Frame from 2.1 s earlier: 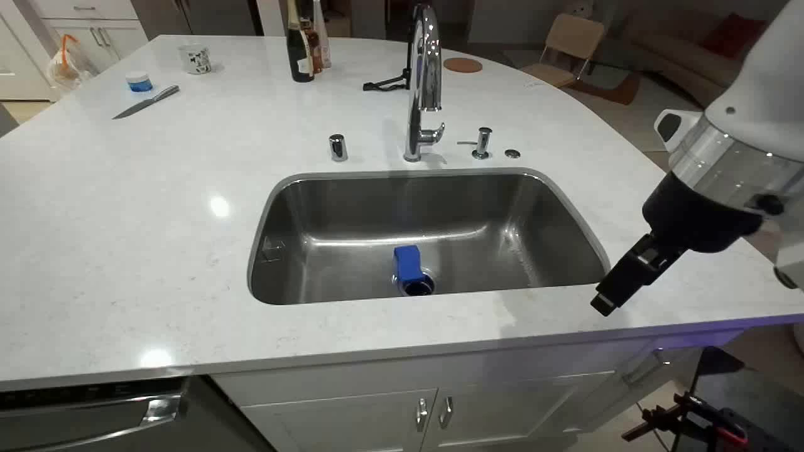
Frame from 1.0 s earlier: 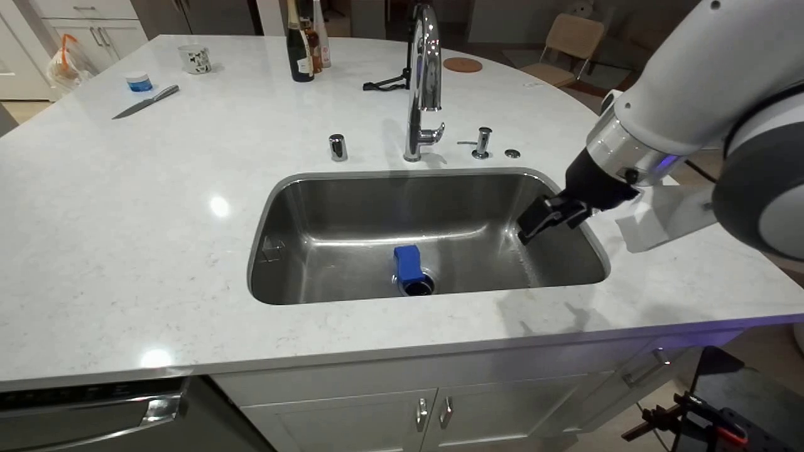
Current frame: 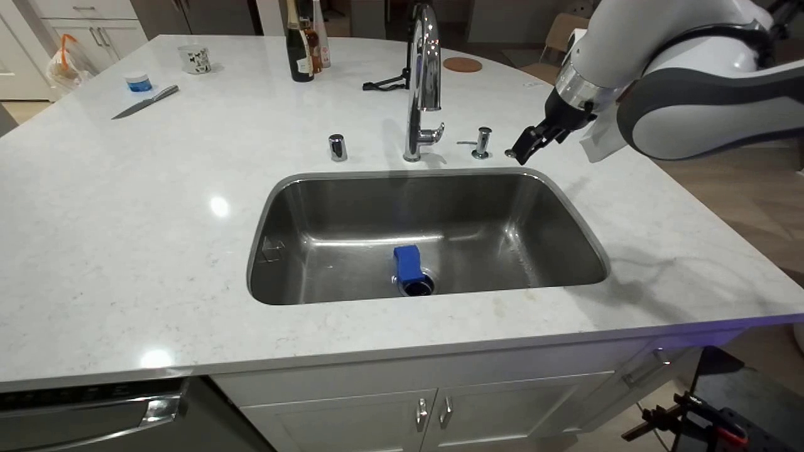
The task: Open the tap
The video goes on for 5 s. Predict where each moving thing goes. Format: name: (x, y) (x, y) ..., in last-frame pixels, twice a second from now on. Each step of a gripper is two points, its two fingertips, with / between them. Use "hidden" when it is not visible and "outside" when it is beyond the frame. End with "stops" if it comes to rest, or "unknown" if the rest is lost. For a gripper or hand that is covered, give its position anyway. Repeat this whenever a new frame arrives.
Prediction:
gripper: (555, 139)/(521, 160) (553, 140)/(519, 160) (540, 123)/(507, 144) (513, 119)/(487, 144) (510, 117)/(484, 142) (499, 101)/(480, 130) (495, 97)/(480, 127) (492, 104)/(475, 133) (475, 116)/(466, 145) (473, 103)/(474, 134) (472, 106)/(472, 137)

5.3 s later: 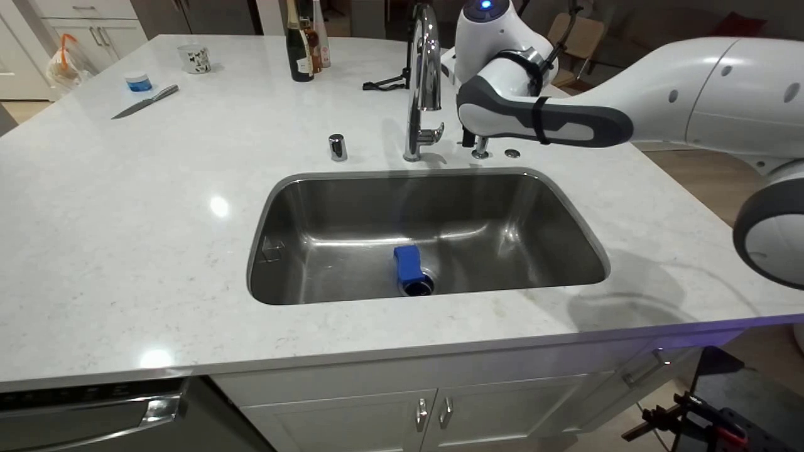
gripper: (470, 114)/(468, 144) (460, 116)/(458, 146) (459, 111)/(460, 141) (449, 118)/(450, 149) (440, 115)/(440, 147) (440, 112)/(441, 143) (443, 115)/(444, 140) (443, 124)/(443, 135) (443, 126)/(444, 136) (445, 126)/(445, 136) (464, 123)/(463, 132)

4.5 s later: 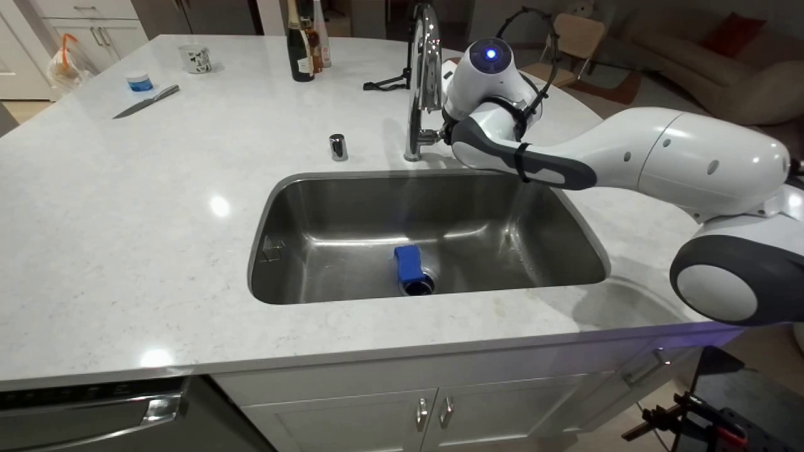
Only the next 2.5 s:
gripper: (445, 127)/(445, 136) (467, 121)/(466, 131) (495, 110)/(493, 121) (499, 95)/(493, 124) (529, 71)/(520, 104) (533, 85)/(528, 113)

